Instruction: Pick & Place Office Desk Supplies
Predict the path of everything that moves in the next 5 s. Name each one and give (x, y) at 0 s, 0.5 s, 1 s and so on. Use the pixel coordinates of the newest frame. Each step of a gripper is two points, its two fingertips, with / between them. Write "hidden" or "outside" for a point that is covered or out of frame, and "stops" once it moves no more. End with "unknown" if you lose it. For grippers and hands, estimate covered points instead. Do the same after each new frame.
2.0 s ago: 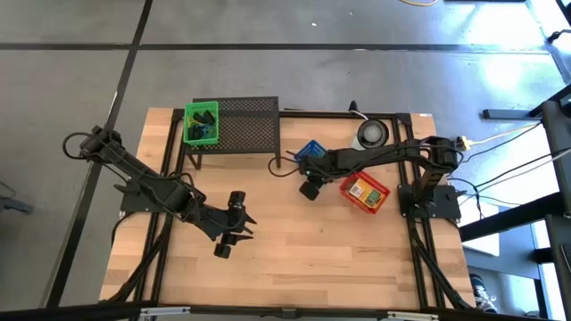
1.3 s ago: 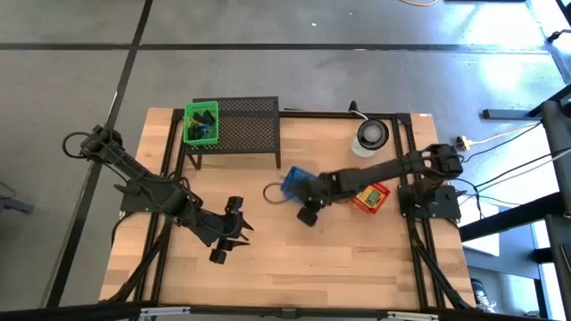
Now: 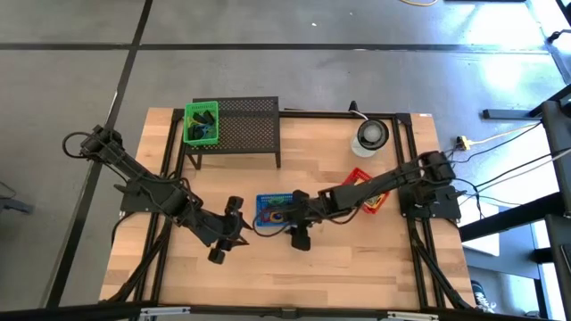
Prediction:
blue basket with scissors: (277, 210) (277, 210) (277, 210) (275, 208) (269, 203) (262, 179) (254, 143) (244, 122) stops
robot's left gripper: (253, 230)/(249, 243) (256, 220)/(251, 230) (262, 212)/(254, 218) (259, 214)/(255, 217) (258, 225)/(258, 225) (262, 213)/(262, 213) (252, 170)/(252, 170) (248, 144)/(248, 144) stops
robot's right gripper: (284, 232)/(285, 221) (295, 231)/(295, 218) (305, 236)/(305, 222) (302, 233)/(303, 219) (301, 232)/(303, 219) (301, 228)/(304, 214) stops

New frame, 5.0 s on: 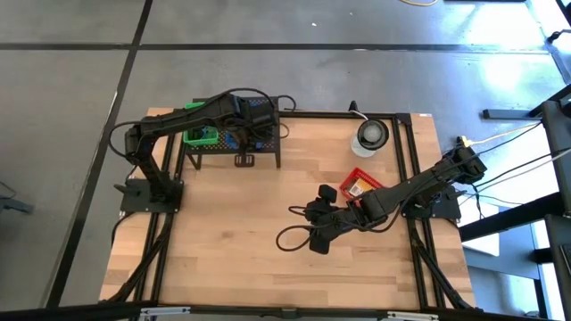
blue basket with scissors: (244, 124) (241, 124) (237, 125) (233, 124) stops
robot's left gripper: (251, 146)/(251, 146) (247, 147)/(247, 147) (242, 144)/(242, 144) (238, 144)/(238, 144) (235, 144)/(235, 145) (235, 143)/(235, 146) (237, 129)/(238, 138) (246, 147)/(248, 156) (256, 178)/(256, 187) (247, 208)/(246, 214) (266, 231)/(266, 235)
robot's right gripper: (301, 227)/(304, 212) (301, 227)/(304, 212) (300, 227)/(303, 212) (300, 227)/(303, 212) (300, 227)/(303, 212) (300, 227)/(303, 212) (300, 227)/(303, 212) (301, 233)/(303, 219) (308, 255)/(306, 241) (308, 255)/(306, 241) (301, 250)/(300, 236)

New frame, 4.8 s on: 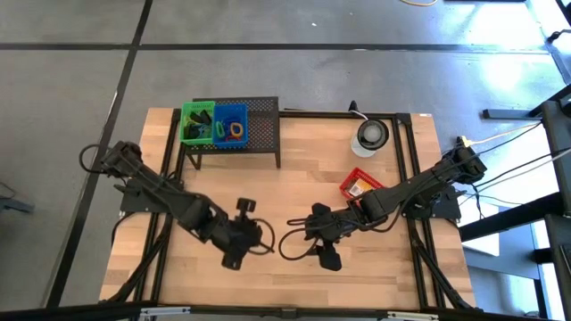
red basket with yellow box: (365, 191) (365, 191) (365, 191) (365, 191) (365, 191) (365, 191) (365, 191) (335, 199) (290, 209) (280, 200) (281, 199)
robot's left gripper: (258, 232)/(257, 237) (274, 233)/(272, 237) (261, 235)/(259, 239) (259, 219)/(258, 225) (258, 219)/(257, 228) (258, 221)/(257, 231) (258, 225)/(256, 235) (254, 232)/(252, 241) (243, 214)/(243, 220) (237, 219)/(236, 226) (237, 218)/(236, 224)
robot's right gripper: (307, 255)/(306, 241) (292, 247)/(292, 233) (290, 238)/(292, 224) (286, 222)/(287, 208) (343, 205)/(350, 194) (351, 200)/(359, 191) (346, 203)/(350, 199) (324, 209)/(324, 209) (288, 224)/(288, 224) (278, 220)/(277, 216) (288, 218)/(288, 207)

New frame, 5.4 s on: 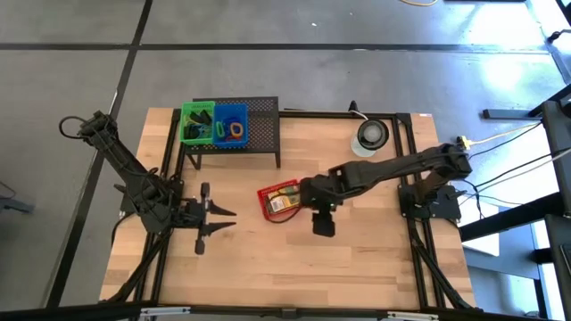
red basket with yellow box: (281, 199) (281, 199) (281, 199) (281, 199) (281, 199) (280, 199) (276, 199) (291, 202) (298, 165) (270, 128) (268, 127)
robot's left gripper: (237, 216)/(237, 223) (237, 205)/(237, 212) (244, 194)/(246, 203) (256, 199)/(257, 211) (262, 208)/(257, 217) (268, 206)/(262, 214) (265, 212)/(265, 212) (280, 222)/(280, 222) (295, 190)/(295, 191) (276, 149)/(276, 149) (270, 143)/(270, 144)
robot's right gripper: (312, 221)/(312, 210) (334, 230)/(330, 219) (345, 210)/(343, 199) stops

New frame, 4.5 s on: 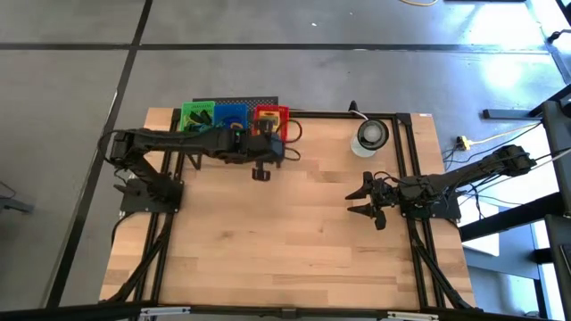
robot's left gripper: (276, 149)/(276, 149) (270, 143)/(270, 144) (269, 139)/(269, 145) (275, 132)/(275, 142) (281, 147)/(280, 156) (248, 155)/(250, 165) (234, 167)/(235, 177) (234, 175)/(232, 184) stops

